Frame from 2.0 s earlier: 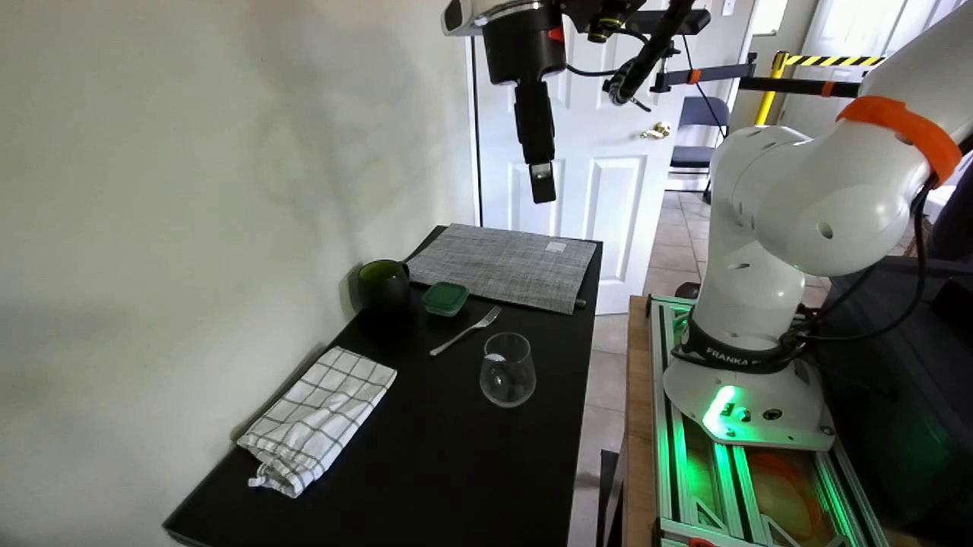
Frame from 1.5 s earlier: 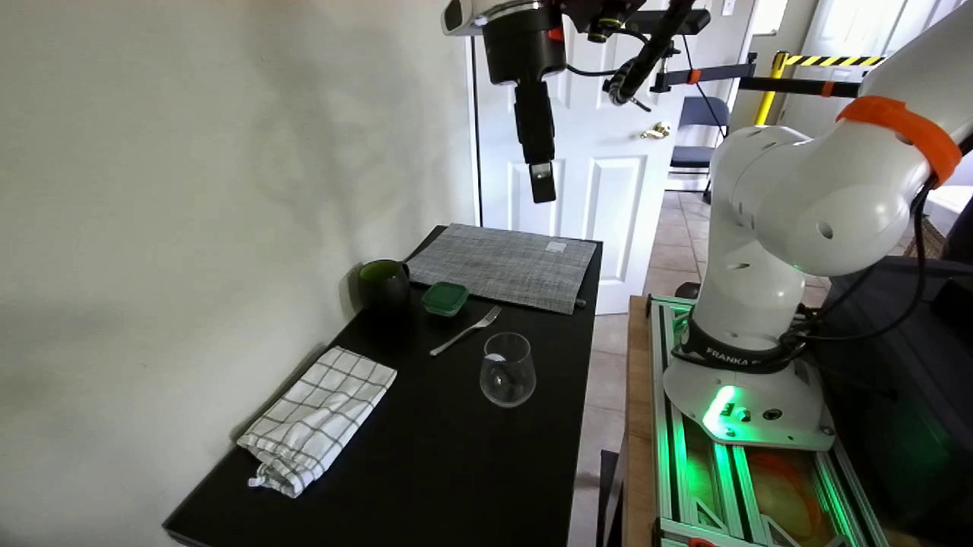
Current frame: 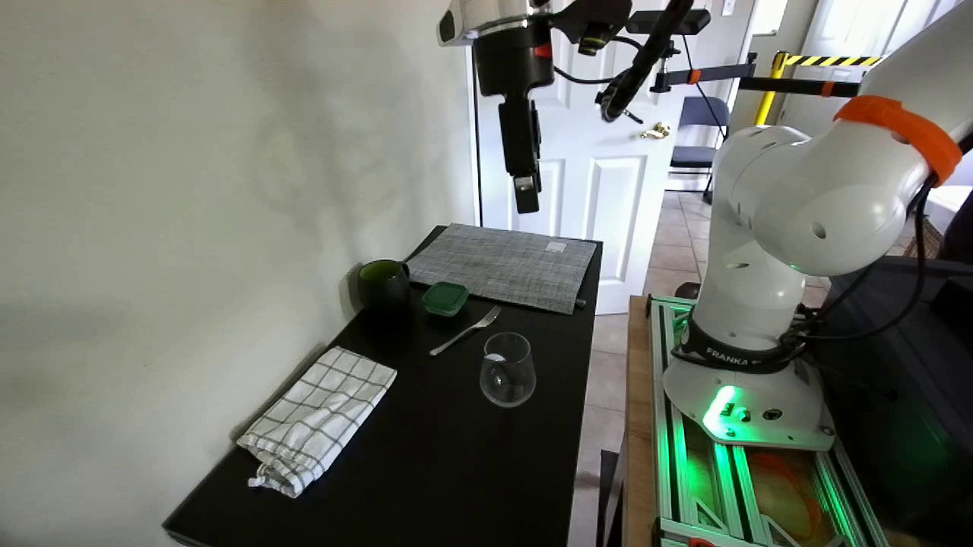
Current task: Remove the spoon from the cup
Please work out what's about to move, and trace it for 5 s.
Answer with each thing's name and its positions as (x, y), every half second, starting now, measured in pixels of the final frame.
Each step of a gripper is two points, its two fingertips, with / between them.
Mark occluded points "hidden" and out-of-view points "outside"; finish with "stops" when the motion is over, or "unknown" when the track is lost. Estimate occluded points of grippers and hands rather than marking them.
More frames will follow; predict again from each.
gripper: (533, 193)/(530, 212) (525, 220)/(516, 248) (527, 236)/(515, 272) (529, 260)/(513, 301) (518, 275)/(499, 319) (516, 278)/(499, 324) (500, 296)/(481, 346) (503, 310)/(484, 359) (509, 309)/(486, 359) (512, 316)/(492, 358) (517, 316)/(494, 366)

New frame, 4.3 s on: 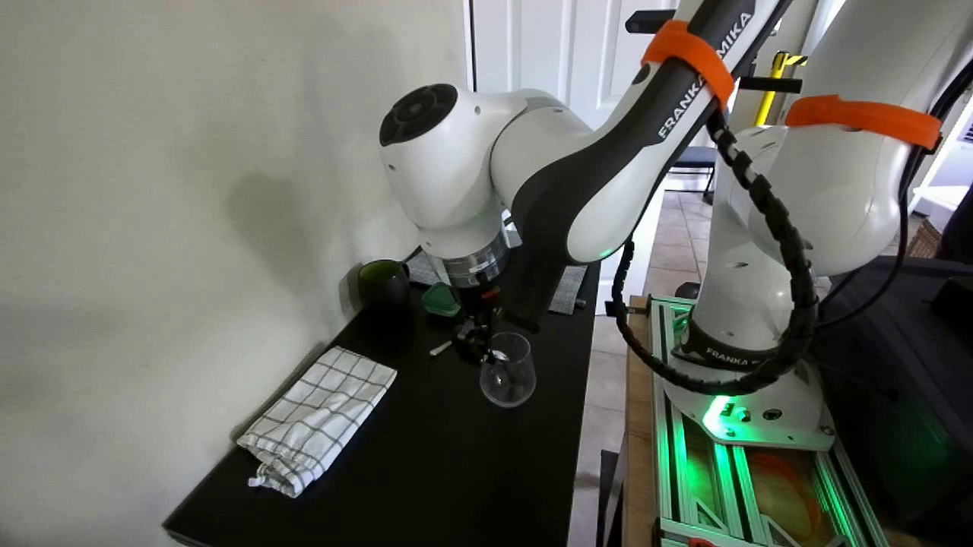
gripper: (510, 313)/(490, 357) (515, 318)/(494, 362) (519, 321)/(498, 372) (522, 330)/(504, 379) (520, 343)/(510, 371) (520, 342)/(509, 372) (516, 354)/(513, 361) (515, 353)/(513, 359) (513, 347)/(510, 352) (510, 338)/(507, 344) (514, 326)/(512, 332)

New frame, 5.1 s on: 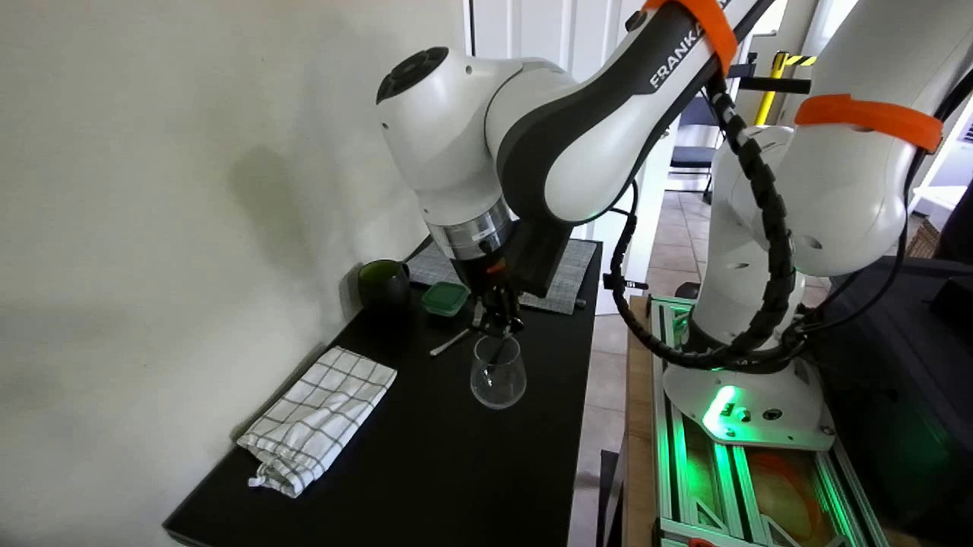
metal spoon: (496, 354) (493, 334) (493, 307) (488, 299) (484, 290) (480, 283) (481, 294) (481, 304) (481, 314) (477, 320) (472, 326)
gripper: (514, 325)/(511, 330) (509, 303)/(507, 309) (508, 274)/(505, 279) (506, 258)/(504, 263) (505, 244)/(503, 248) (497, 258)/(494, 262) (493, 262)/(491, 266) (502, 279)/(501, 283) (493, 295)/(491, 299) (475, 306)/(473, 309) (473, 317)/(471, 321)

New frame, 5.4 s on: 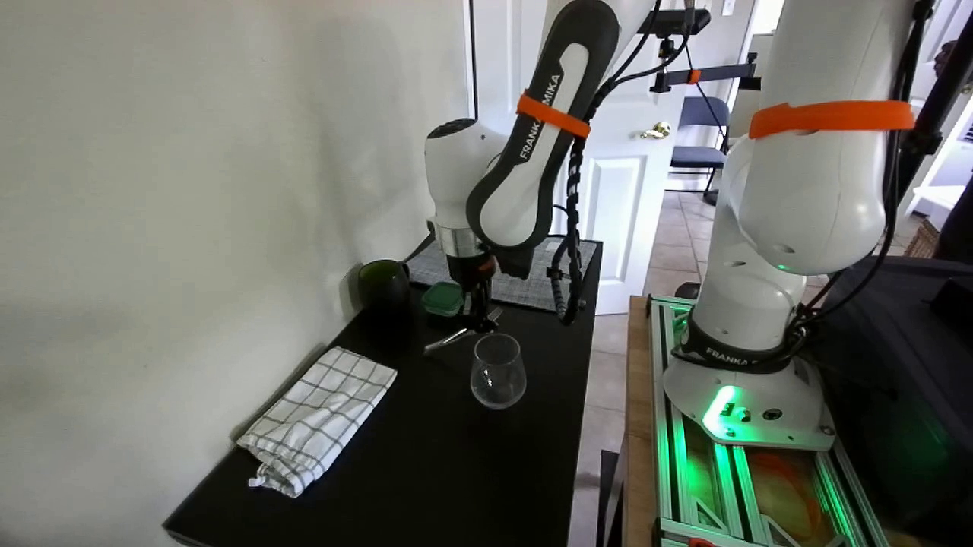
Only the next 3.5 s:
gripper: (482, 329)/(481, 332) (497, 345)/(496, 349) (505, 348)/(504, 352) (502, 341)/(501, 345) (503, 331)/(498, 349) (491, 307)/(482, 338) (480, 270)/(472, 300) (501, 229)/(493, 260)

